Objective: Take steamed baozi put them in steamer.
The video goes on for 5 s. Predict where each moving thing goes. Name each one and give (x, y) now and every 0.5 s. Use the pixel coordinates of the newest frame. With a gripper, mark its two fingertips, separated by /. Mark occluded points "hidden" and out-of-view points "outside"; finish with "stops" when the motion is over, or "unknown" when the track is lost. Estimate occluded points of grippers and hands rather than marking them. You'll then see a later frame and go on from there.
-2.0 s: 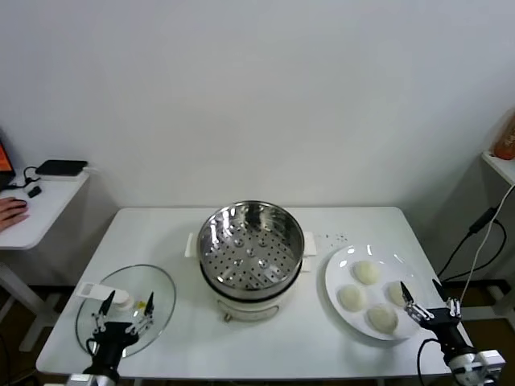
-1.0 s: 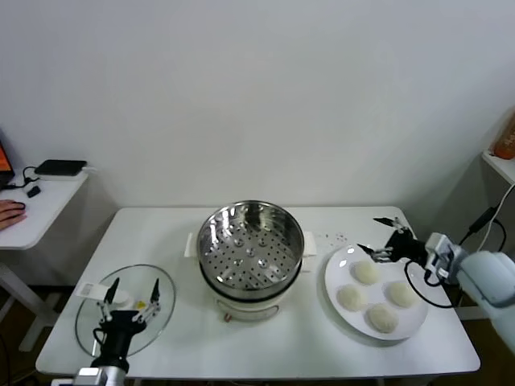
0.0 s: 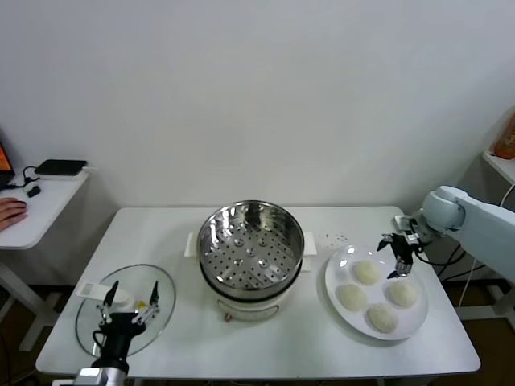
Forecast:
white baozi: (366, 272) (366, 272) (366, 272) (366, 272) (367, 268) (353, 239) (322, 200) (277, 195) (254, 215) (250, 228) (249, 229)
robot's left gripper: (116, 278)/(155, 278) (115, 279)/(154, 279) (112, 283)/(151, 282) (111, 284)/(150, 284) (111, 285)/(149, 284) (110, 287)/(149, 286) (109, 285)/(149, 285) (105, 282)/(145, 282) stops
robot's right gripper: (380, 249)/(388, 277) (372, 252)/(380, 278) (362, 257)/(370, 282) (363, 260)/(370, 282) (364, 257)/(369, 277) (347, 223)/(355, 244) (305, 182)/(321, 202) (257, 191)/(280, 205) (243, 214)/(267, 222) (240, 225)/(264, 231) (237, 225)/(264, 230)

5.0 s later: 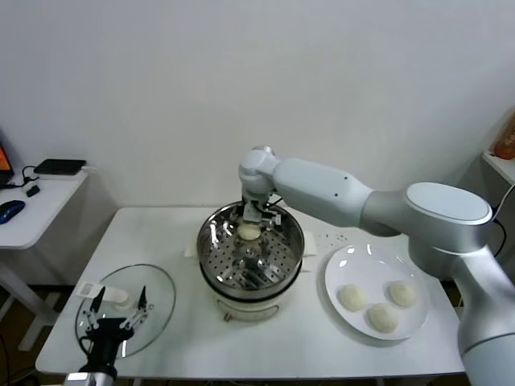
white baozi: (352, 297) (352, 297) (352, 297) (352, 297) (352, 297) (352, 297) (352, 297) (352, 297) (342, 278) (327, 246) (311, 214)
robot's left gripper: (103, 284)/(143, 283) (104, 286)/(144, 285) (110, 282)/(150, 282) (114, 285)/(154, 286) (112, 288)/(152, 289) (112, 289)/(152, 290) (113, 290)/(152, 291) (113, 289)/(152, 290) (113, 290)/(152, 290) (113, 291)/(153, 291) (117, 288)/(156, 289)
robot's right gripper: (237, 225)/(264, 230) (241, 219)/(270, 226) (284, 196)/(311, 216) (351, 227)/(365, 256) (359, 265)/(371, 295) (356, 276)/(366, 305) (350, 281)/(359, 309) (348, 285)/(356, 310) (349, 281)/(356, 304) (344, 244)/(349, 267) (312, 200)/(315, 224)

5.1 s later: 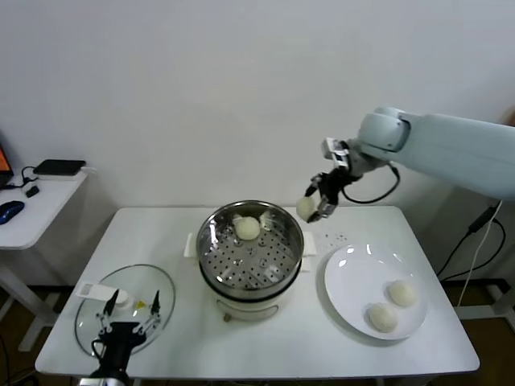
white baozi: (308, 207) (253, 215) (236, 226) (228, 239) (221, 251) stops
robot's right gripper: (301, 195)/(304, 218) (244, 202)/(248, 226) (224, 227)/(228, 250) (220, 238)/(223, 261) (220, 237)/(225, 264) (247, 215)/(254, 243) (320, 216)/(332, 246) (368, 257)/(381, 288) (381, 287)/(395, 319) (381, 298)/(395, 329) (378, 301)/(392, 331)

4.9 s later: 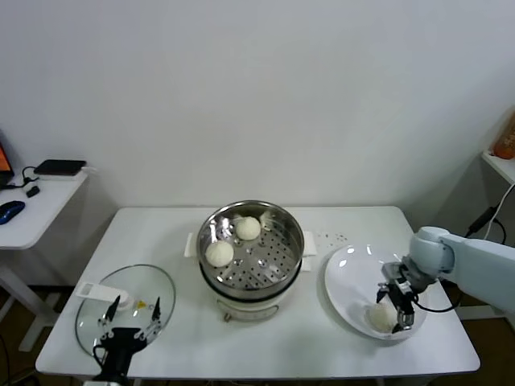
white baozi: (382, 318) (382, 318) (381, 315) (373, 287) (337, 232) (290, 226) (257, 244) (244, 267) (242, 275) stops
robot's right gripper: (379, 300)/(393, 331) (377, 301)/(391, 331) (377, 302)/(388, 327) (365, 276)/(379, 299) (327, 222)/(348, 242) (277, 217)/(304, 228) (246, 242)/(273, 244) (232, 266)/(260, 266) (231, 275)/(259, 274) (228, 276)/(262, 276) (235, 254)/(269, 256)

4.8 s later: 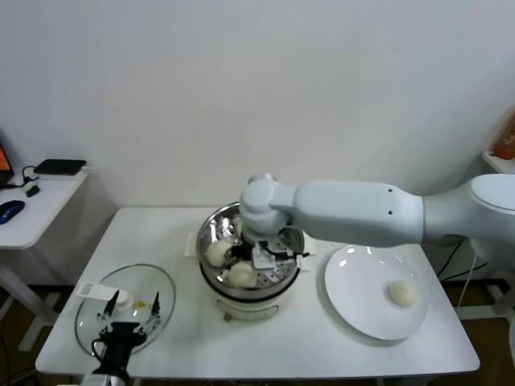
white baozi: (402, 294) (402, 294) (402, 294) (402, 294) (402, 294) (402, 294) (402, 294) (402, 292) (390, 271) (360, 253) (324, 244)
robot's left gripper: (117, 288)/(156, 289) (121, 287)/(160, 290) (127, 284)/(165, 288) (129, 286)/(167, 290) (127, 286)/(166, 291) (127, 288)/(165, 292) (127, 289)/(165, 293) (127, 288)/(166, 292) (128, 287)/(166, 291) (134, 286)/(172, 291) (134, 282)/(172, 287)
robot's right gripper: (231, 267)/(265, 268) (253, 224)/(286, 233) (339, 203)/(360, 230) (401, 237)/(410, 267) (413, 266)/(421, 296) (407, 277)/(413, 306) (400, 278)/(405, 306) (400, 280)/(404, 303) (395, 270)/(398, 292) (355, 216)/(355, 237) (296, 186)/(297, 208)

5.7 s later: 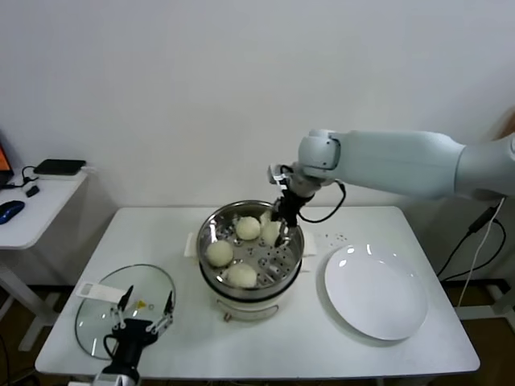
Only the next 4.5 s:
white baozi: (274, 233) (280, 244) (281, 250) stops
robot's left gripper: (132, 283)/(170, 288) (132, 284)/(170, 289) (132, 285)/(170, 289) (133, 285)/(171, 290) (133, 284)/(171, 289) (140, 282)/(178, 287) (155, 288)/(192, 295) (149, 289)/(187, 294) (140, 283)/(178, 287) (136, 284)/(174, 288)
robot's right gripper: (274, 221)/(277, 243) (281, 234)/(284, 255) (282, 238)/(286, 259) (279, 231)/(283, 258) (279, 211)/(281, 237) (298, 191)/(297, 219) (321, 176)/(308, 202) (372, 176)/(345, 193) (386, 234)/(355, 242) (381, 266)/(351, 273)

